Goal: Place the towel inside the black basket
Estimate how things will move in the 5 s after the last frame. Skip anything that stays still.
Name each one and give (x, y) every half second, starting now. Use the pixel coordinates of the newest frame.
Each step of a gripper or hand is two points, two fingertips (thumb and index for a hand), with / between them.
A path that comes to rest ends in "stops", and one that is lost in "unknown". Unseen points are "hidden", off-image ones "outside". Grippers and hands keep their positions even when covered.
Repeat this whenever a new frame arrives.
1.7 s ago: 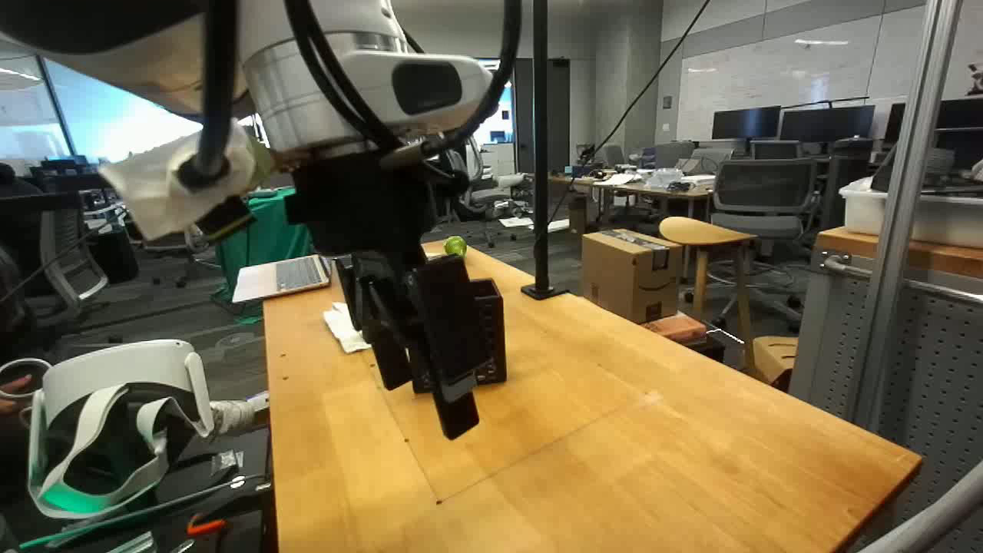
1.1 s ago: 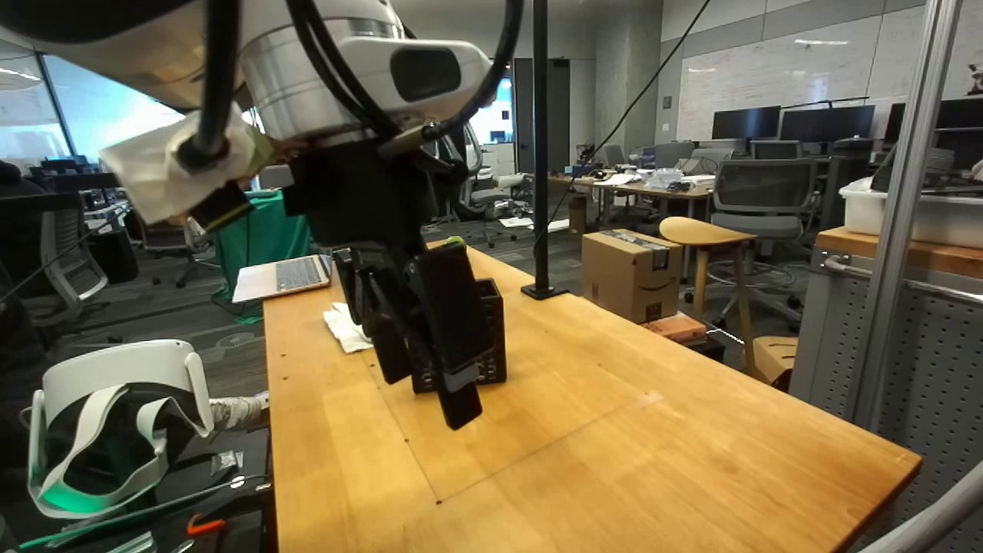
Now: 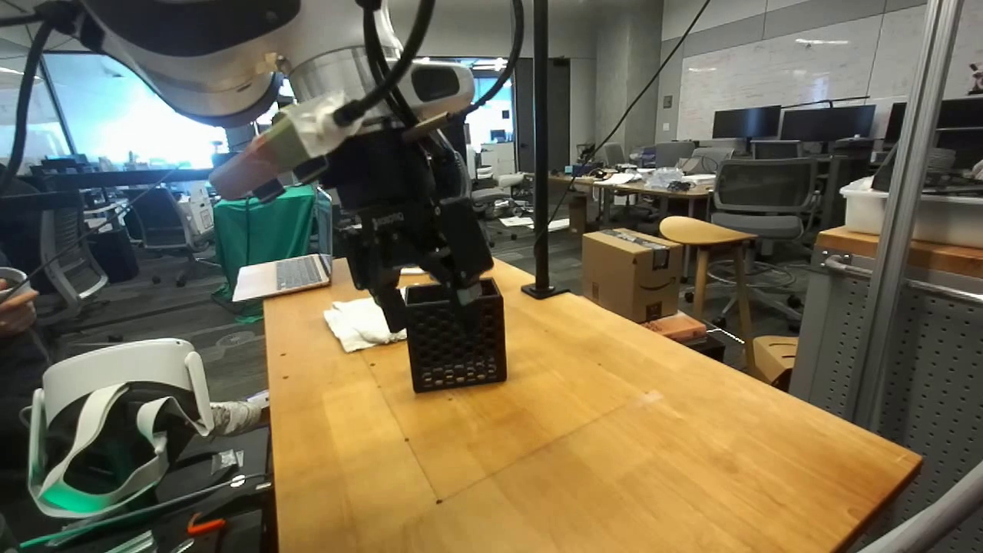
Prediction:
white towel: (373, 320) (373, 320) (373, 320) (373, 320) (373, 320) (374, 319) (381, 319) (393, 322) (405, 320) (440, 289) (481, 239)
white VR controller: (8, 287) (42, 291) (70, 291) (49, 280) (47, 284) (62, 283) (72, 296) (72, 313) (68, 296) (55, 268) (33, 262)
human hand: (6, 283)/(34, 293) (42, 285)/(72, 292) (72, 285)/(100, 290) (50, 275)/(72, 287) (48, 279)/(77, 284) (61, 279)/(89, 283) (73, 290)/(97, 297) (75, 306)/(97, 317) (70, 290)/(96, 300) (52, 270)/(88, 269) (29, 264)/(67, 264)
gripper: (471, 335)/(404, 334) (452, 233)/(396, 255) (461, 221)/(412, 244) (405, 266)/(360, 277) (385, 297)/(344, 314) (399, 306)/(363, 327) (402, 305)/(370, 326) (431, 321)/(401, 340) (433, 336)/(421, 343) (449, 308)/(444, 311) (493, 221)/(487, 226)

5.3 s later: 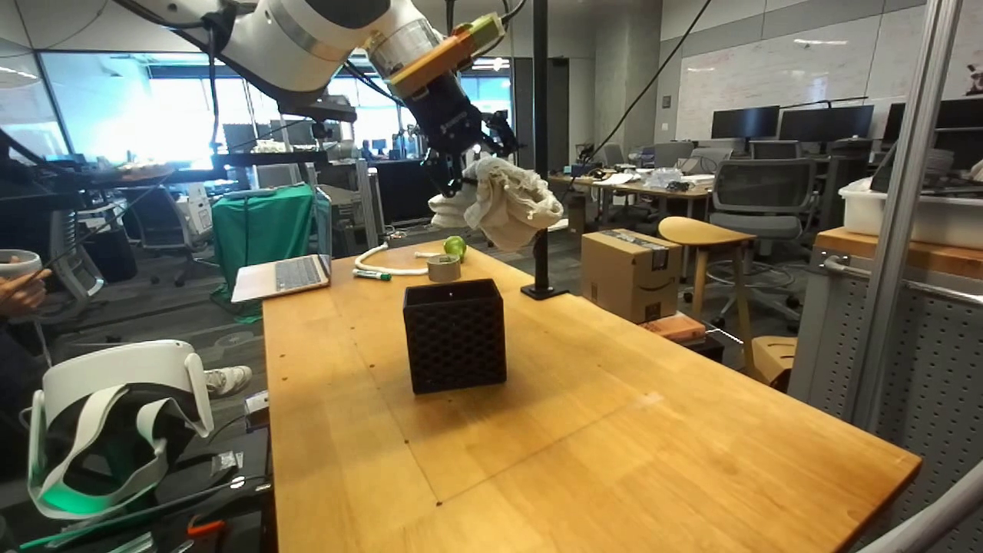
white towel: (501, 203) (470, 256) (468, 281) (464, 294) (468, 302) (476, 305) (478, 303) (478, 303) (478, 303) (476, 303) (470, 298)
white VR controller: (14, 269) (27, 292) (37, 295) (49, 307) (64, 329) (56, 320) (51, 291) (50, 291) (49, 308) (46, 322) (32, 356)
human hand: (15, 261)/(48, 273) (33, 286)/(62, 301) (45, 289)/(74, 303) (57, 303)/(84, 315) (71, 325)/(94, 340) (64, 314)/(95, 329) (55, 284)/(89, 298) (57, 285)/(88, 298) (57, 303)/(84, 316) (54, 317)/(77, 332) (40, 353)/(49, 374)
gripper: (504, 192)/(496, 198) (478, 252)/(470, 257) (470, 278)/(461, 282) (459, 288)/(450, 291) (466, 302)/(457, 304) (475, 314)/(464, 316) (497, 284)/(452, 294) (510, 238)/(457, 256) (496, 255)/(476, 261) (481, 281)/(474, 283) (468, 317)/(462, 318)

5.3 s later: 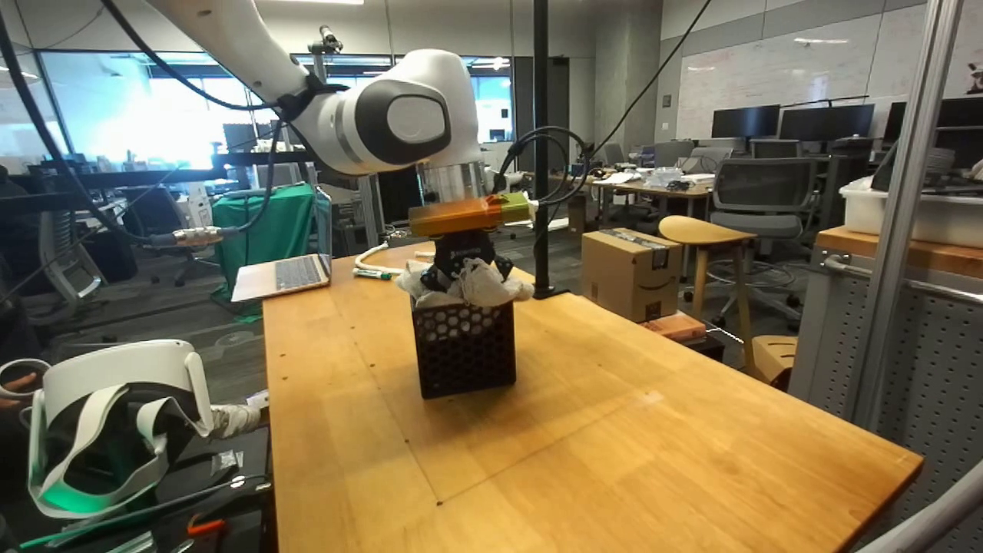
white towel: (465, 295) (485, 301) (491, 309) (491, 310) (491, 310) (491, 310) (491, 310) (491, 311) (492, 316) (492, 324) (487, 325)
black mesh basket: (464, 343) (481, 350) stops
white VR controller: (23, 379) (12, 352) (5, 310) hidden hidden (3, 322) (7, 316) (11, 327) (17, 340) (19, 340) (11, 307)
human hand: (31, 376)/(31, 401) (16, 346)/(36, 365) (6, 302)/(36, 320) outside outside (2, 315)/(26, 331) (5, 309)/(36, 321) (12, 320)/(43, 334) (21, 334)/(50, 348) (25, 335)/(52, 348) (13, 302)/(41, 313)
gripper: (479, 329)/(473, 331) (501, 338)/(493, 340) (503, 328)/(495, 330) (511, 281)/(502, 284) (509, 268)/(500, 272) (497, 298)/(487, 302) (489, 297)/(480, 301) (492, 288)/(484, 291) (493, 303)/(486, 306) (476, 343)/(467, 345) (471, 354)/(463, 355)

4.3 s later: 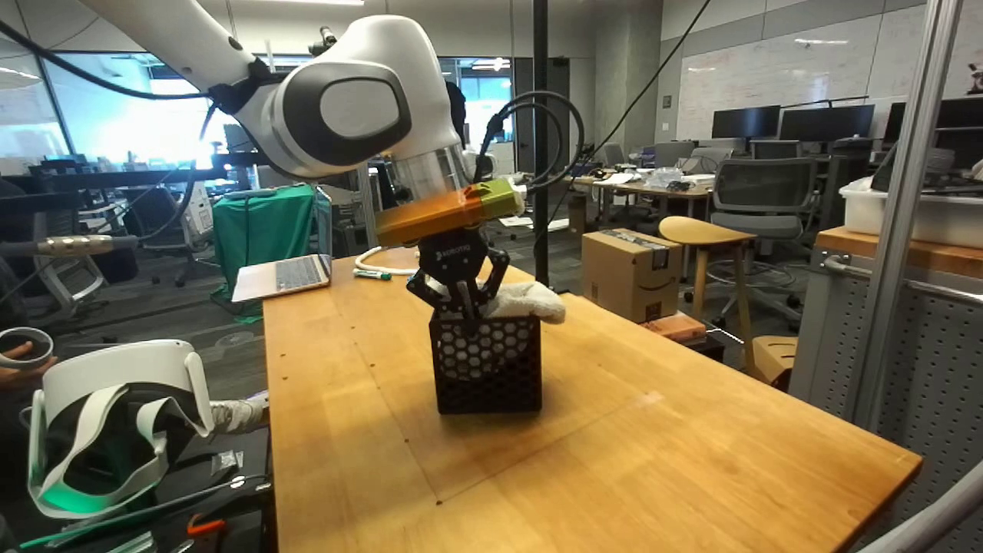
white VR controller: (22, 352) (14, 318) (6, 284) (15, 284) (26, 289) (28, 290) (23, 289) (17, 294) (12, 302) (11, 312) (27, 321)
human hand: (29, 346)/(55, 359) (17, 313)/(45, 325) (5, 281)/(34, 290) (17, 280)/(45, 291) (33, 283)/(60, 298) (34, 284)/(62, 299) (26, 284)/(57, 296) (19, 288)/(52, 300) (13, 295)/(45, 309) (14, 305)/(46, 318) (35, 314)/(63, 327)
gripper: (481, 332)/(473, 334) (471, 353)/(463, 355) (483, 323)/(476, 325) (475, 261)/(467, 264) (422, 267)/(415, 270) (420, 295)/(413, 298) (428, 296)/(422, 299) (451, 286)/(445, 289) (467, 278)/(460, 281) (475, 289)/(468, 292) (468, 297)/(461, 299)

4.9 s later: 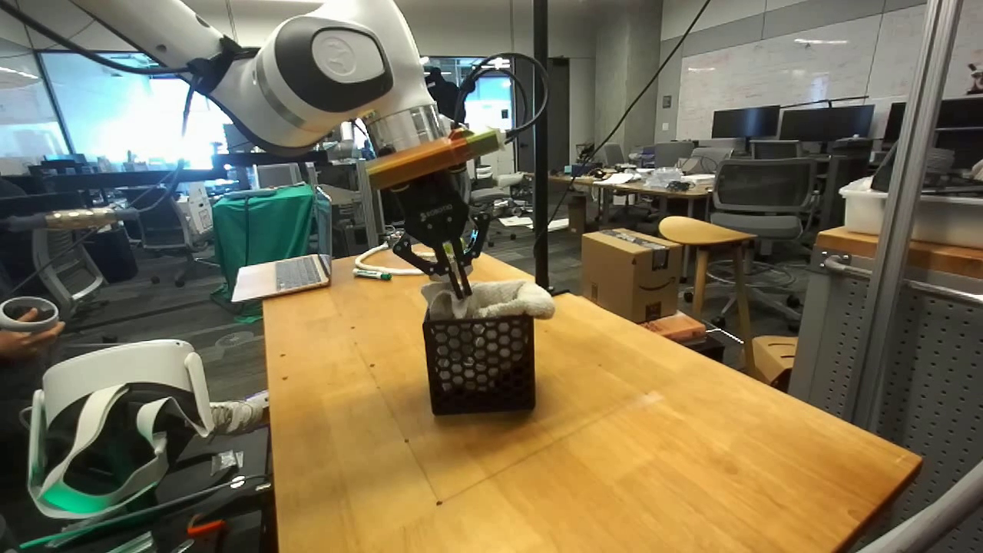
white VR controller: (26, 320) (33, 328) (40, 336) (46, 343) (47, 327) (47, 311) (59, 309) (76, 313) (88, 316) (80, 311) (68, 301)
human hand: (34, 313)/(63, 326) (41, 322)/(67, 336) (47, 330)/(70, 346) (54, 337)/(74, 354) (54, 321)/(79, 334) (54, 305)/(84, 315) (65, 303)/(96, 312) (82, 308)/(111, 317) (92, 311)/(120, 321) (83, 304)/(113, 315) (71, 294)/(103, 305)
gripper: (469, 295)/(462, 298) (468, 327)/(460, 329) (476, 352)/(469, 354) (478, 366)/(470, 367) (483, 325)/(476, 327) (492, 264)/(485, 267) (507, 257)/(501, 261) (515, 271)/(509, 274) (509, 289)/(504, 292) (513, 296)/(508, 299) (520, 277)/(515, 281)

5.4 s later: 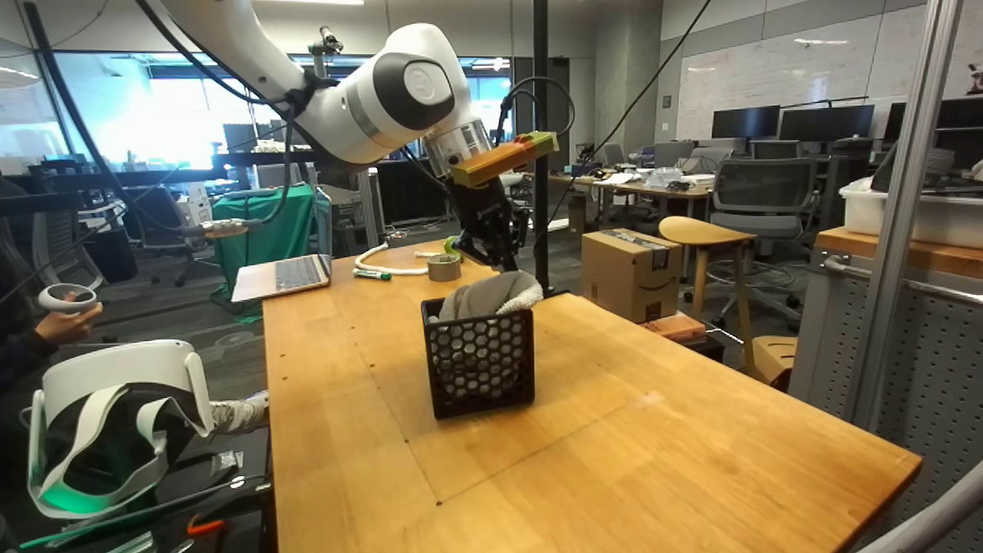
white VR controller: (68, 303) (64, 303) (60, 303) (51, 302) (40, 301) (33, 302) (29, 305) (25, 312) (25, 320) (29, 330) (34, 340)
human hand: (71, 296)/(101, 309) (63, 302)/(98, 309) (55, 307)/(95, 309) (45, 308)/(87, 309) (34, 306)/(75, 309) (25, 308)/(69, 311) (30, 304)/(65, 315) (32, 305)/(60, 322) (32, 313)/(60, 331) (36, 323)/(64, 340) (41, 334)/(68, 350)
gripper: (518, 281)/(513, 285) (507, 290)/(501, 293) (515, 295)/(510, 298) (523, 292)/(516, 296) (522, 285)/(516, 288) (517, 287)/(510, 291) (511, 292)/(504, 295) (495, 304)/(487, 308) (494, 315)/(486, 318) (501, 334)/(493, 337) (511, 338)/(503, 341)

